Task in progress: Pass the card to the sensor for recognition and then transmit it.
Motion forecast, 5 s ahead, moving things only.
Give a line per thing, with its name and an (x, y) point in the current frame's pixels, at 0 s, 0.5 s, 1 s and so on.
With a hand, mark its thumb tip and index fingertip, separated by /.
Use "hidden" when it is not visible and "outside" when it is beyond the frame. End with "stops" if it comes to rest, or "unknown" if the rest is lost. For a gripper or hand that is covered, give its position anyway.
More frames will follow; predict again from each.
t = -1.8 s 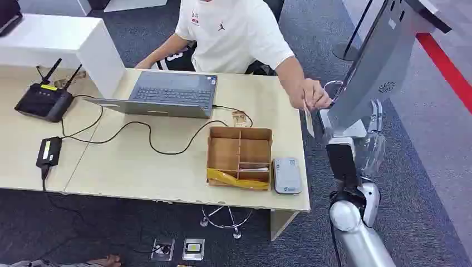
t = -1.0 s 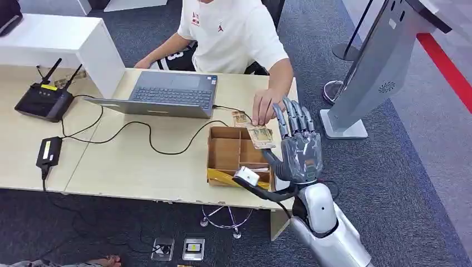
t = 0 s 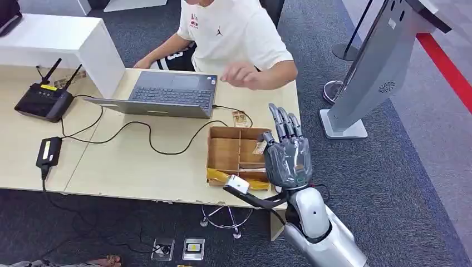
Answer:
tan printed card: (261, 146) (280, 150) (279, 169) (280, 176) (288, 173) (292, 153) (297, 132) (269, 103) (272, 99) (255, 98) (232, 95)
robot hand: (263, 145)/(260, 139) (284, 151)/(280, 144) (281, 169)/(278, 163) (283, 174)/(280, 168) (291, 174)/(289, 168) (297, 156)/(294, 147) (303, 138)/(298, 125) (274, 104)/(269, 96) (277, 99)/(275, 92) (252, 122)/(254, 97) (218, 149)/(225, 103)
human hand on the right: (231, 82)/(222, 79) (216, 78)/(207, 77) (218, 80)/(212, 82) (218, 81)/(210, 83) (218, 82)/(211, 83) (218, 82)/(210, 84) (217, 82)/(209, 84) (228, 87)/(237, 107) (260, 99)/(259, 110) (252, 97)/(250, 105) (233, 93)/(235, 99)

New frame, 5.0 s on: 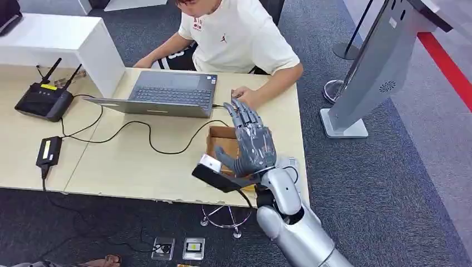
green and yellow printed card: hidden hidden hidden hidden hidden hidden hidden (249, 170) (250, 167) (253, 164) (253, 149)
robot hand: (218, 149)/(225, 103) (222, 165)/(225, 122) (227, 180)/(224, 141) (233, 183)/(230, 144) (239, 181)/(237, 144) (246, 180)/(245, 144) (248, 177)/(245, 158) (249, 175)/(245, 168) (251, 171)/(248, 165) (255, 165)/(251, 158) (256, 150)/(251, 141)

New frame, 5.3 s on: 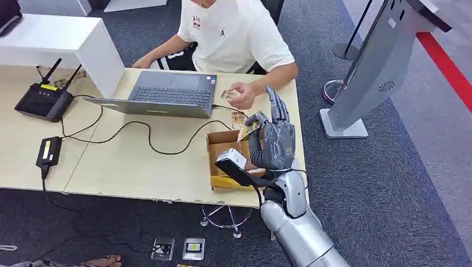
green and yellow printed card: (249, 131) (260, 116) (272, 101) (238, 104) (226, 119) (226, 117) (251, 136) (251, 159) stops
robot hand: (253, 133)/(246, 123) (265, 118)/(260, 108) (277, 103)/(274, 94) (296, 116)/(322, 82) (398, 186)/(420, 153) (395, 266)/(410, 251) outside outside outside outside outside
human hand on the right: (232, 87)/(229, 100) (250, 94)/(246, 105) (268, 100)/(264, 109) (241, 113)/(242, 118) (236, 121)/(240, 128) (236, 119)/(238, 125) (259, 131)/(264, 133) (243, 164)/(256, 170) (220, 74)/(211, 63) (207, 71)/(199, 64) (196, 69)/(190, 65)
human hand on the left: (139, 70)/(131, 71) (139, 70)/(130, 71) (139, 70)/(130, 71) (140, 70)/(131, 71) (141, 70)/(132, 71) (139, 70)/(131, 71) (139, 70)/(131, 71) (139, 70)/(131, 71) (139, 70)/(131, 71) (150, 64)/(144, 69) (158, 58)/(155, 67)

